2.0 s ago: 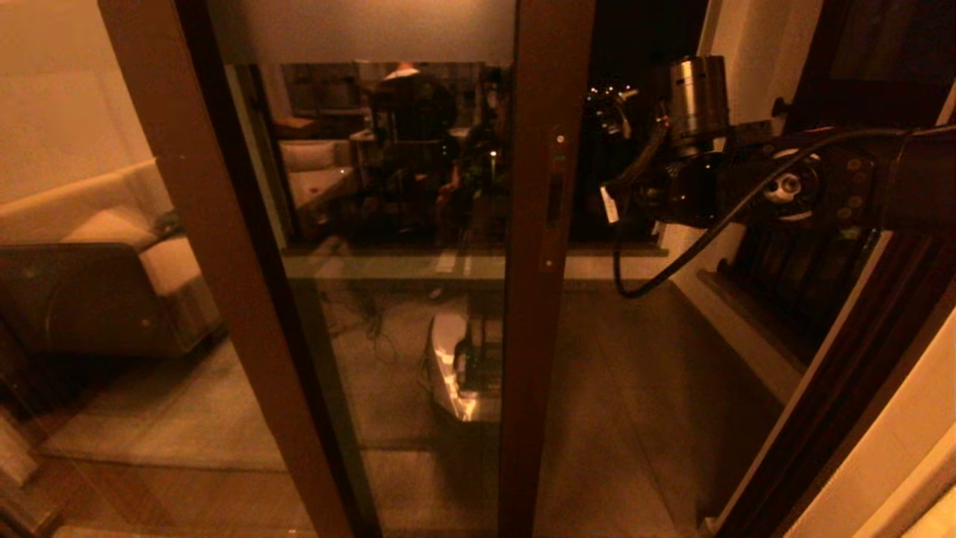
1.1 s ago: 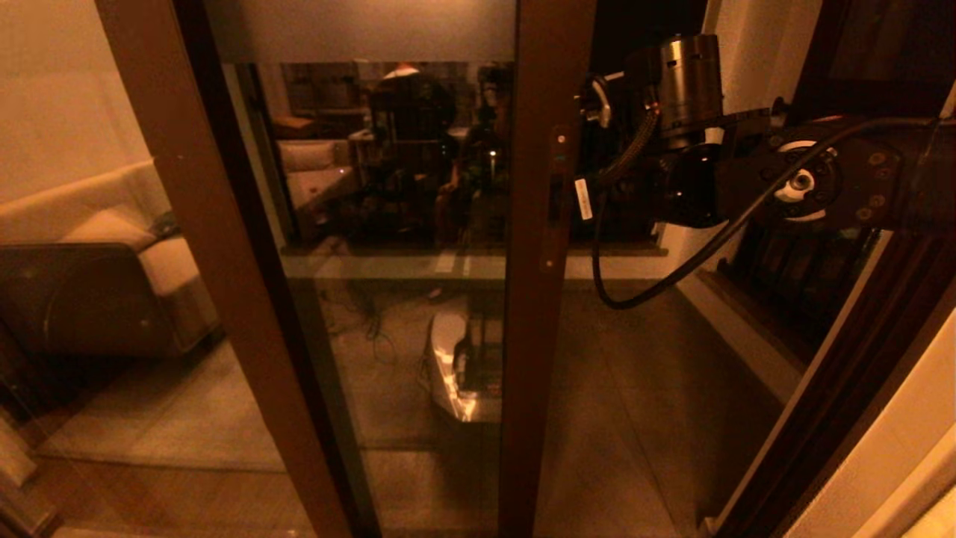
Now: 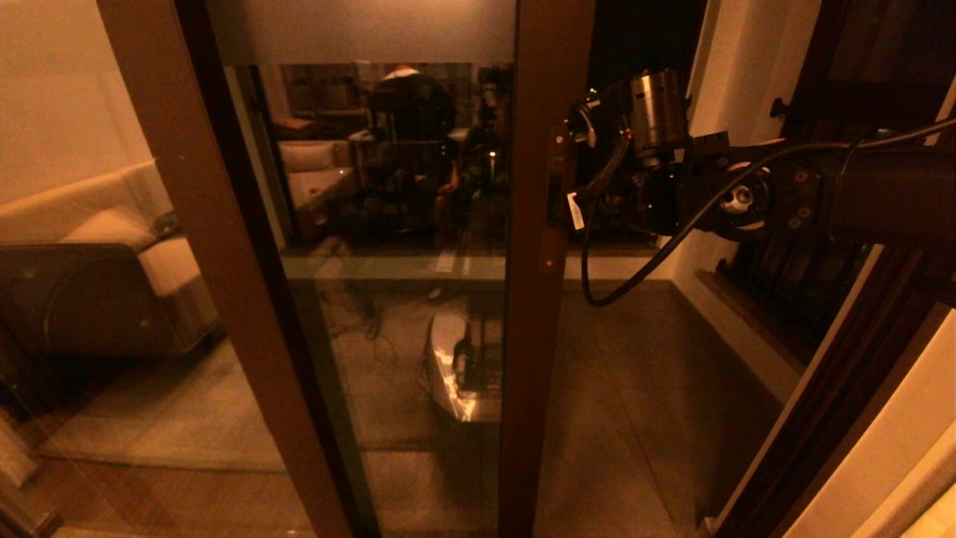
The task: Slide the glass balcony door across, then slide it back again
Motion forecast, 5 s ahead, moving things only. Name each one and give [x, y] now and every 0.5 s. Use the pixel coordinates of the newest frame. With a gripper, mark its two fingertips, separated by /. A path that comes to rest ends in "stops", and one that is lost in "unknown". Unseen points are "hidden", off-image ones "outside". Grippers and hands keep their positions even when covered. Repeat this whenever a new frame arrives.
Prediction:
sliding glass door: [299, 266] [299, 266] [303, 266] [312, 266] [324, 266] [326, 266] [327, 266] [327, 266] [327, 266] [329, 266] [336, 266]
robot's right gripper: [583, 187]/[585, 187] [590, 190]/[593, 189] [598, 188]/[600, 187] [607, 190]/[610, 189] [618, 188]/[620, 188] [629, 187]/[631, 186] [626, 184]/[628, 184] [613, 186]/[616, 185] [625, 192]/[627, 191] [637, 194]/[640, 193] [646, 195]/[648, 194]

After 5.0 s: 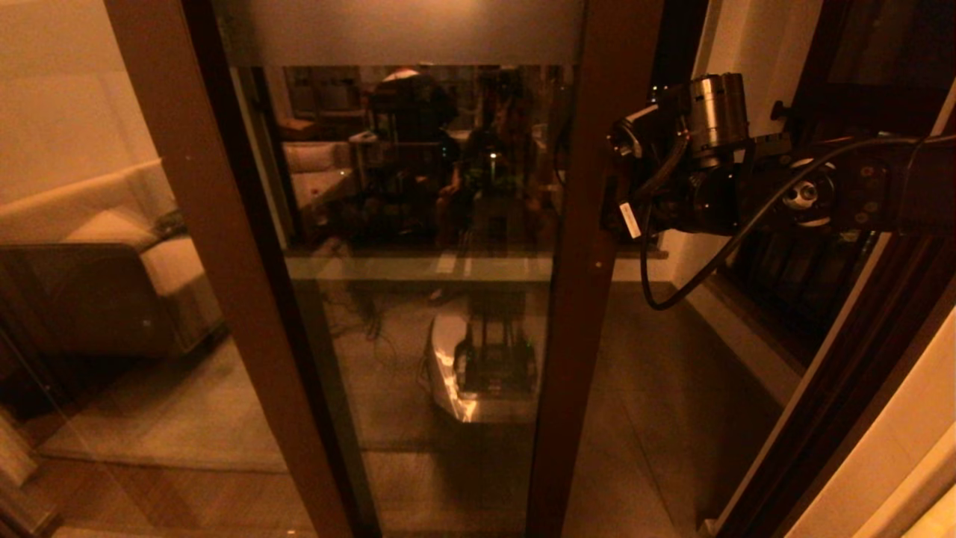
sliding glass door: [336, 266] [352, 266] [366, 266] [372, 266] [383, 266] [403, 266] [425, 266] [433, 266] [437, 266] stops
robot's right gripper: [646, 195]/[648, 194] [662, 194]/[664, 193] [676, 196]/[678, 195] [693, 197]/[696, 196] [712, 200]/[715, 199] [737, 198]/[740, 196] [764, 197]/[766, 196] [782, 195]/[785, 194] [783, 186]/[786, 185] [797, 186]/[800, 185] [806, 195]/[809, 194]

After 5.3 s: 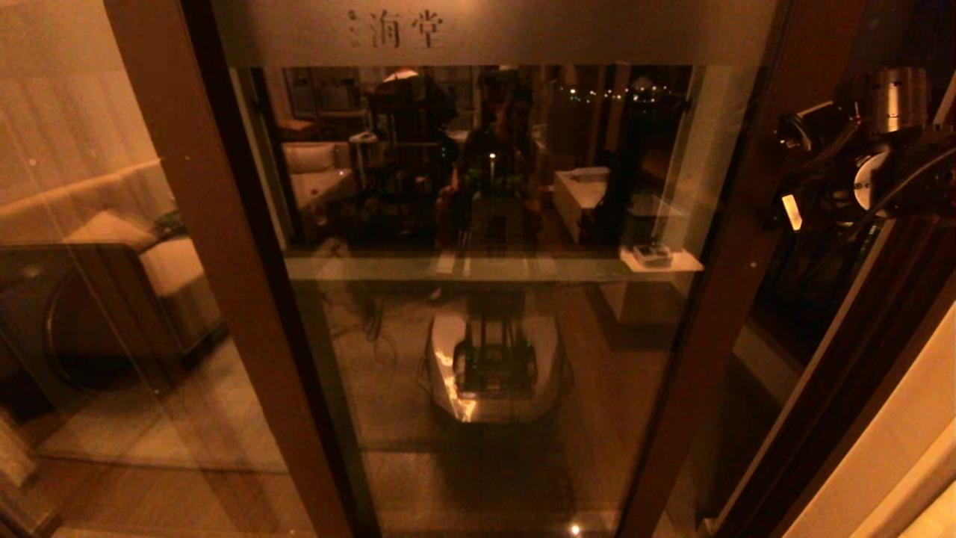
sliding glass door: [447, 266] [471, 266] [496, 266] [512, 266] stops
robot's right gripper: [814, 196]/[817, 195] [839, 195]/[842, 194] [857, 193]/[860, 192] [867, 188]/[870, 187] [911, 168]/[916, 167] [889, 171]/[893, 170] [831, 181]/[835, 181] [913, 191]/[917, 191] [892, 212]/[896, 212] [858, 211]/[862, 211] [849, 212]/[852, 212]

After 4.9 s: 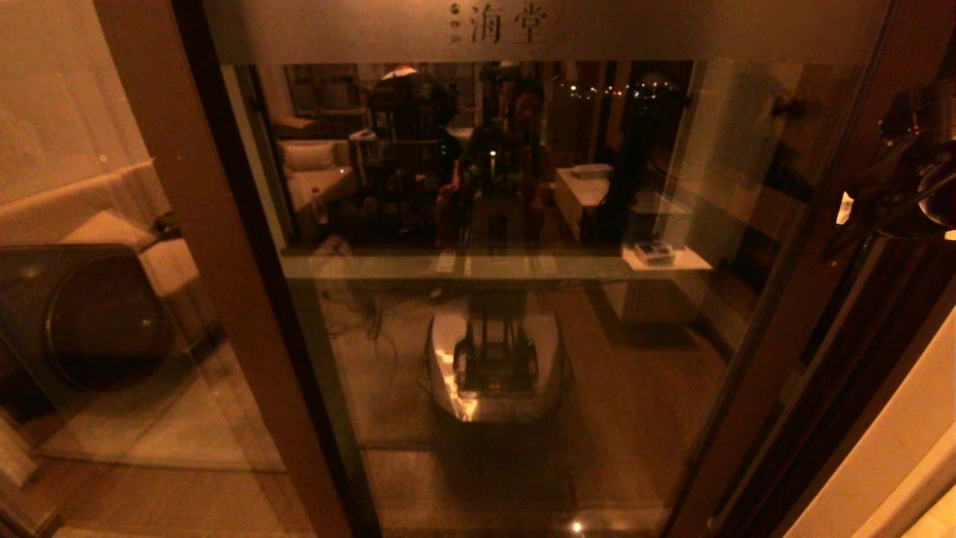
robot's right gripper: [847, 212]/[850, 212] [853, 215]/[856, 215] [843, 208]/[846, 208] [847, 201]/[850, 202] [840, 205]/[843, 205] [838, 204]/[841, 204] [818, 211]/[820, 211] [821, 212]/[824, 213] [829, 213]/[831, 213] [842, 206]/[845, 207] [844, 205]/[847, 205]

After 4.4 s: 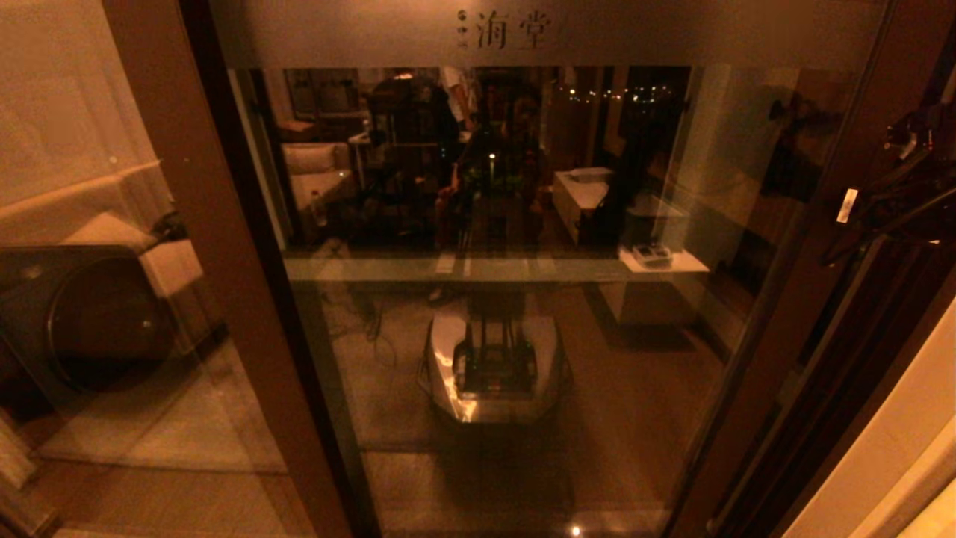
sliding glass door: [517, 266] [521, 266] [525, 266] [529, 266] [534, 266] [538, 266] [546, 266] [557, 266] [561, 266] [568, 266] [577, 266]
robot's right gripper: [841, 206]/[844, 207] [843, 205]/[845, 206] [851, 201]/[854, 201] [853, 204]/[856, 204] [861, 203]/[864, 203] [868, 201]/[871, 202] [876, 201]/[879, 201] [885, 201]/[888, 201] [890, 202]/[893, 203] [896, 202]/[899, 202] [900, 201]/[903, 201]

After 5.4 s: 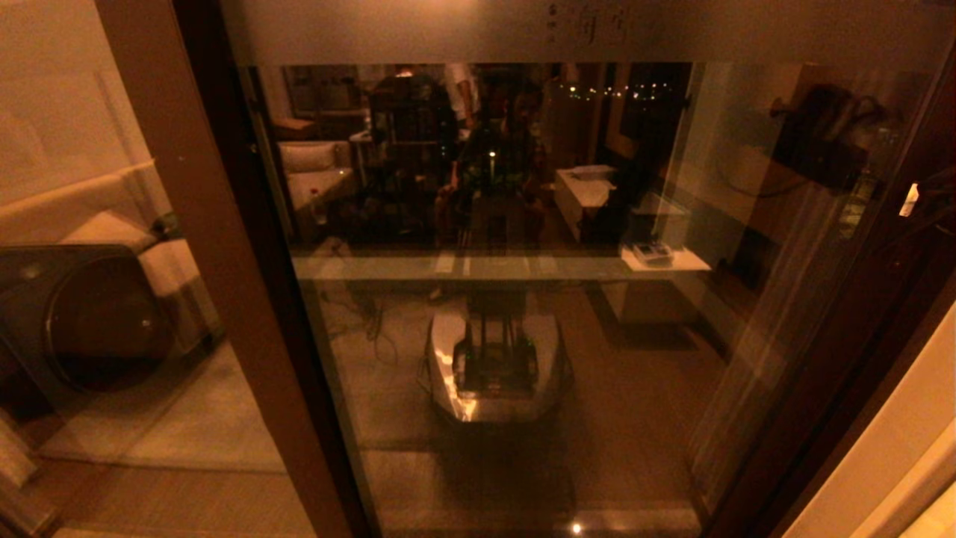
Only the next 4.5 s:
robot's right gripper: [903, 201]/[905, 202] [911, 202]/[914, 202] [915, 201]/[918, 201] [931, 198]/[934, 198] [929, 185]/[932, 186] [904, 193]/[907, 194] [894, 184]/[897, 184] [885, 189]/[888, 189] [877, 195]/[880, 195] [863, 197]/[866, 197]

